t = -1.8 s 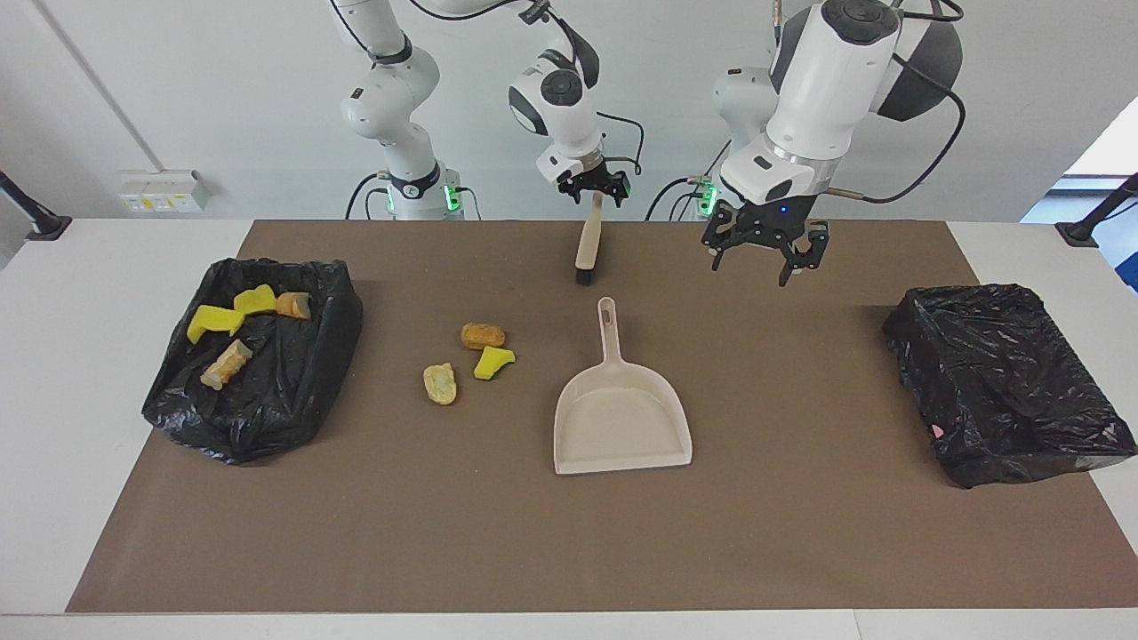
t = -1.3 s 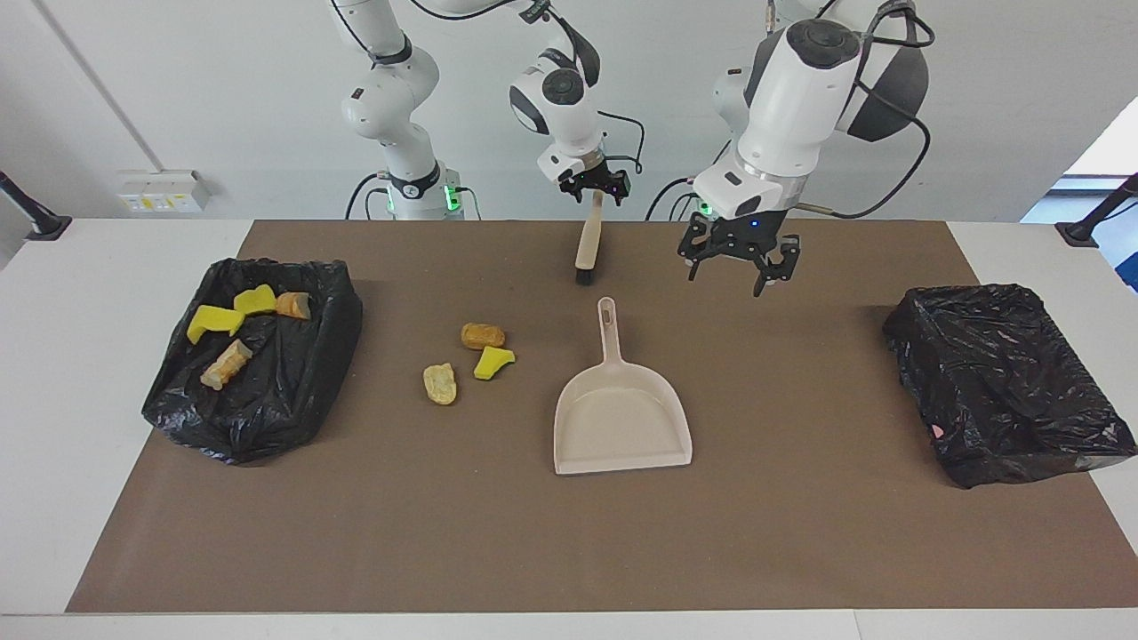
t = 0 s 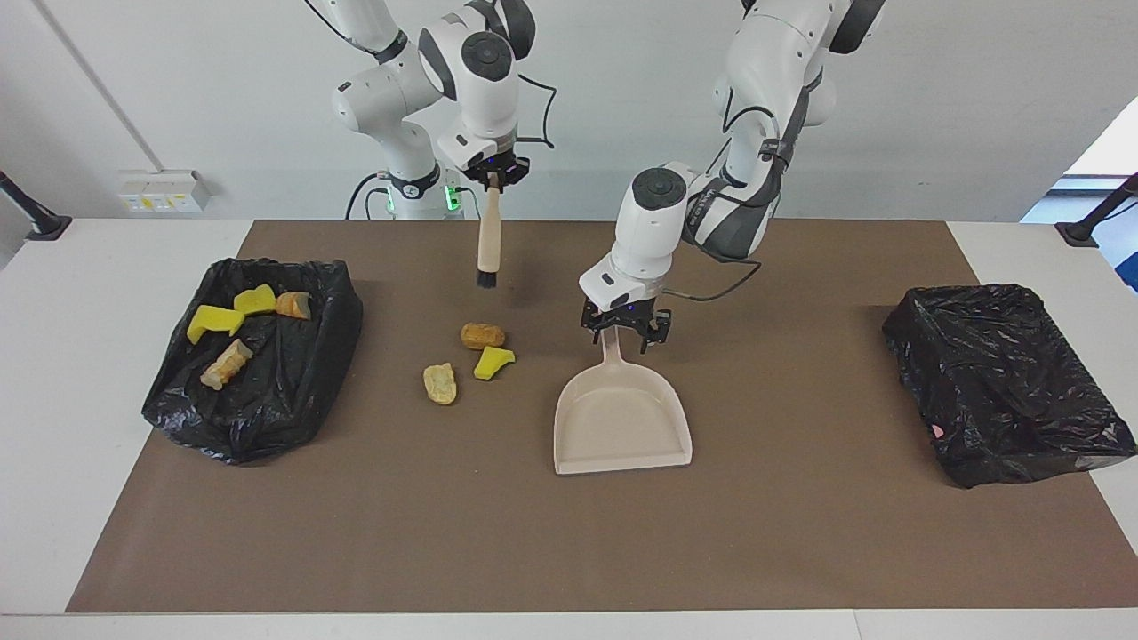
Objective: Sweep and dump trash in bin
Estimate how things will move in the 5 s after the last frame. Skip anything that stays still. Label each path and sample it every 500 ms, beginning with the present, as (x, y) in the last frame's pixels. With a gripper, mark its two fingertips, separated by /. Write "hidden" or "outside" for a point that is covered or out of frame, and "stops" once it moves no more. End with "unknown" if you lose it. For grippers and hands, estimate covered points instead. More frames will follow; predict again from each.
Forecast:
wooden hand brush: (489, 236) (436, 265) (383, 338) (411, 347) (451, 338) (441, 332) (432, 327) (505, 325) (553, 308) (548, 319) (539, 338)
beige dustpan: (621, 409) (621, 409) (596, 410) (604, 402) (614, 379) (607, 358) (601, 341) stops
brown bread nugget: (482, 334) (482, 334) (482, 334) (482, 334) (486, 334) (487, 334) (492, 334) (534, 332) (582, 327) stops
pale bread piece: (439, 382) (439, 382) (439, 382) (449, 379) (478, 373) (483, 372) (486, 371) (526, 368) (568, 368) stops
yellow sponge piece: (493, 361) (493, 361) (493, 361) (493, 361) (504, 358) (509, 357) (513, 357) (556, 356) (608, 357) stops
robot's left gripper: (598, 342)/(642, 351) (596, 344)/(631, 351) (606, 349)/(622, 353) (633, 342)/(648, 348) (665, 330)/(676, 341) (663, 323)/(667, 337) (660, 317)/(664, 331) (660, 314)/(665, 327) stops
robot's right gripper: (495, 187)/(507, 188) (395, 232)/(409, 231) (355, 291)/(369, 290) (391, 295)/(405, 293) (443, 283)/(456, 282) (420, 280)/(433, 282) (444, 275)/(456, 277) (504, 277)/(517, 277) (554, 258)/(565, 257) (492, 257)/(505, 255) (496, 297)/(509, 293)

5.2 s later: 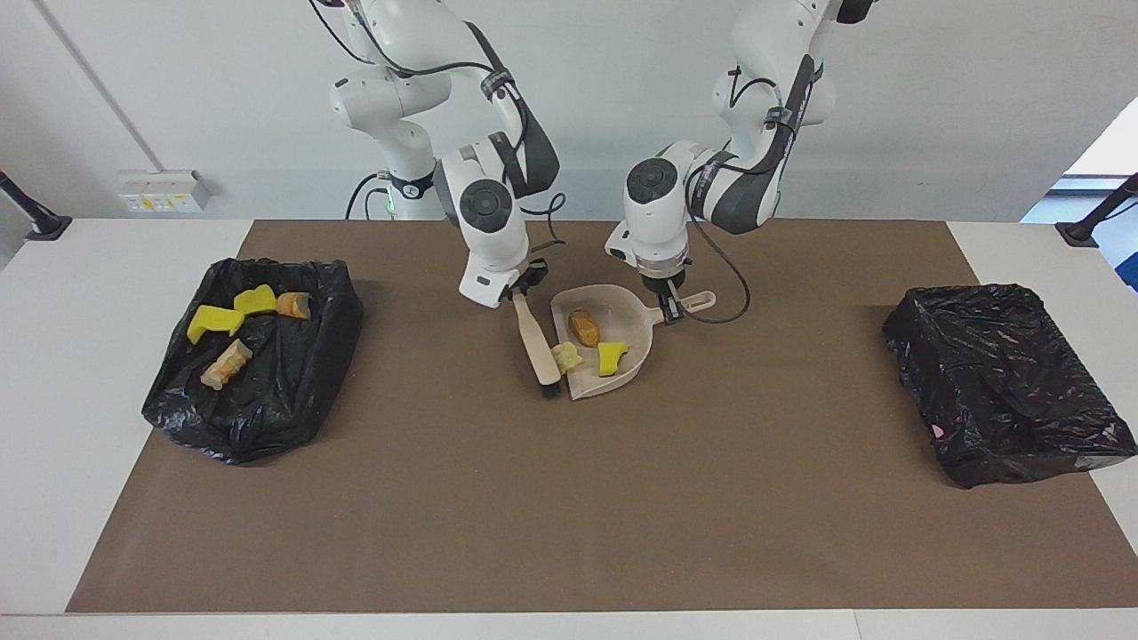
wooden hand brush: (535, 345) (557, 320) (535, 296) (535, 272) (577, 252) (590, 255) stops
beige dustpan: (606, 336) (609, 337) (617, 339) (644, 342) (706, 346) (795, 343) (902, 338) (1016, 334) (1067, 332) (1092, 334) (1109, 327)
brown bread nugget: (583, 327) (591, 322) (600, 324) (626, 326) (684, 327) (768, 320) (870, 311) (980, 303) (1020, 300) (1040, 306) (1051, 309)
pale bread piece: (565, 357) (596, 346) (604, 352) (631, 357) (694, 358) (786, 352) (897, 344) (1008, 339) (1044, 340) (1058, 347) (1013, 338)
yellow sponge piece: (612, 357) (625, 355) (635, 358) (664, 363) (729, 367) (824, 364) (937, 360) (1054, 354) (1092, 351) (1109, 352) (1106, 349)
robot's left gripper: (665, 311)/(671, 324) (666, 311)/(671, 324) (673, 314)/(678, 327) (721, 322)/(727, 335) (840, 315)/(848, 329) (945, 312)/(958, 326) (1034, 306)/(1050, 320) (1135, 297)/outside outside outside outside
robot's right gripper: (526, 294)/(538, 290) (540, 275)/(552, 272) (522, 234)/(534, 235) (551, 208)/(564, 207) (586, 206)/(598, 205) (591, 217)/(602, 216) (589, 222)/(600, 221) (589, 222)/(600, 221) (581, 224)/(610, 223) (575, 248)/(617, 247) (535, 285)/(581, 287)

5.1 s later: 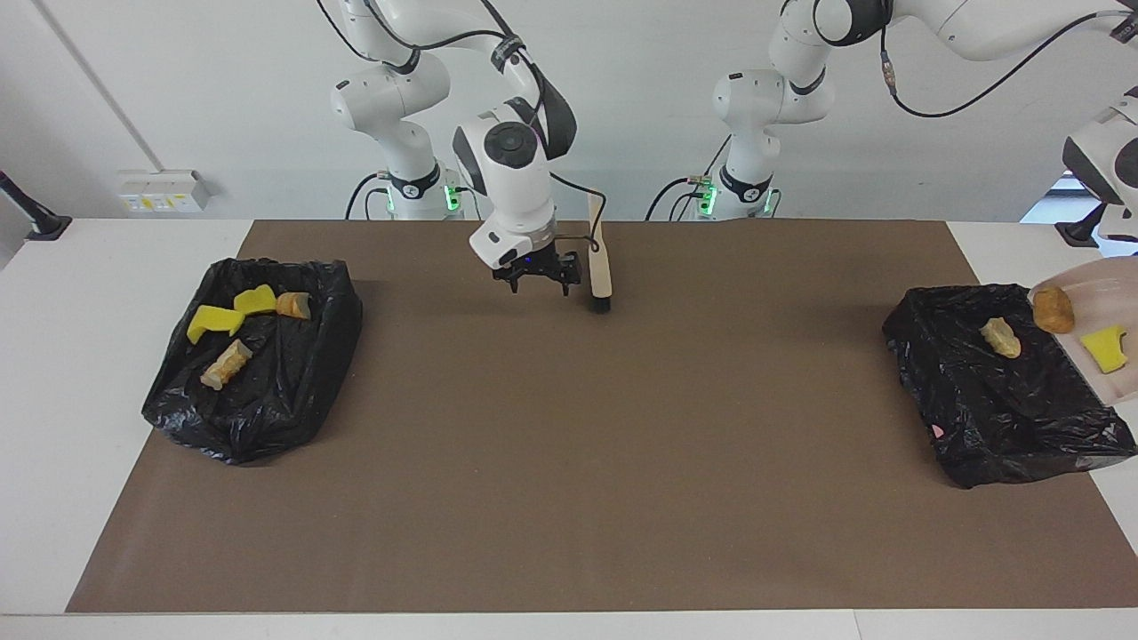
beige dustpan: (1111, 325) (1116, 324) (1115, 325) (1096, 324) (1021, 336) (917, 350) (808, 369) (734, 380) (676, 395) (622, 410) (612, 413)
brown bread nugget: (1053, 309) (1040, 327) (1035, 334) (1035, 334) hidden (1035, 334) stops
yellow sponge piece: (1104, 348) (1107, 347) (1089, 348) (1029, 378) (1043, 384) stops
robot's left gripper: outside outside outside outside (1101, 267)/(1116, 284) (972, 297)/(986, 312) (852, 310)/(868, 321) (748, 314)/(765, 322) (665, 329)/(682, 333) (610, 342)/(628, 343) (598, 354)/(615, 354)
robot's right gripper: (521, 289)/(567, 292) (447, 298)/(497, 304) (354, 260)/(410, 264) (283, 230)/(342, 236) (245, 193)/(310, 195) (244, 208)/(308, 210) (232, 205)/(298, 208) stops

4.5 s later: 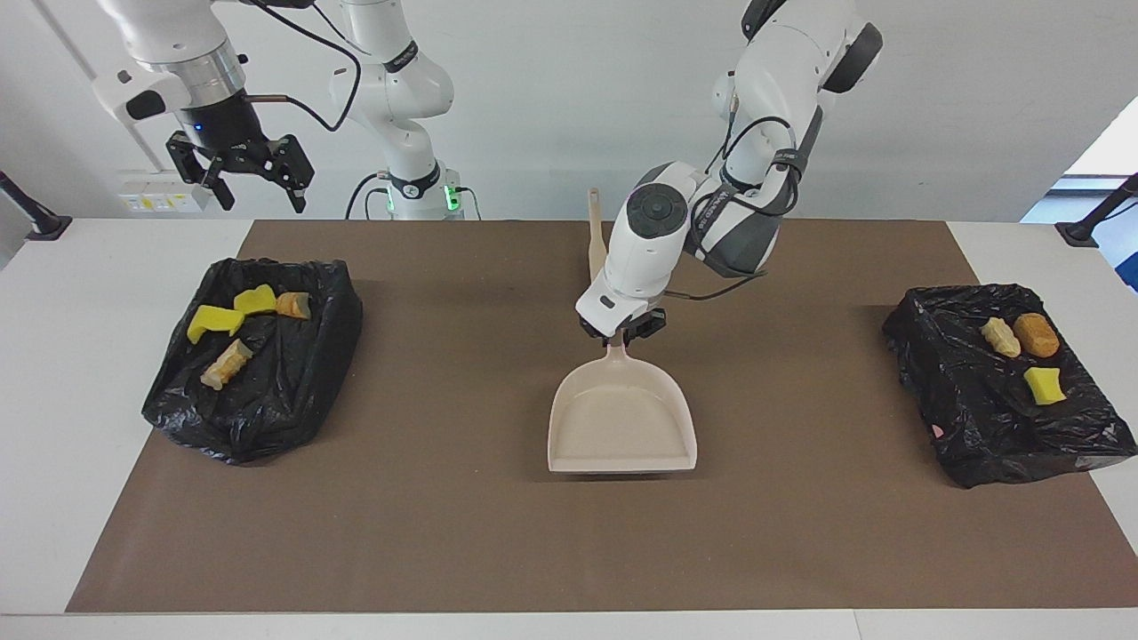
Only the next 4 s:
robot's left gripper: (609, 343)/(627, 343) (597, 354)/(614, 354) (586, 353)/(622, 354) (623, 347)/(676, 352) (720, 321)/(777, 331) (813, 252)/(876, 263) (849, 212)/(916, 221) (854, 210)/(920, 218) (865, 210)/(931, 217)

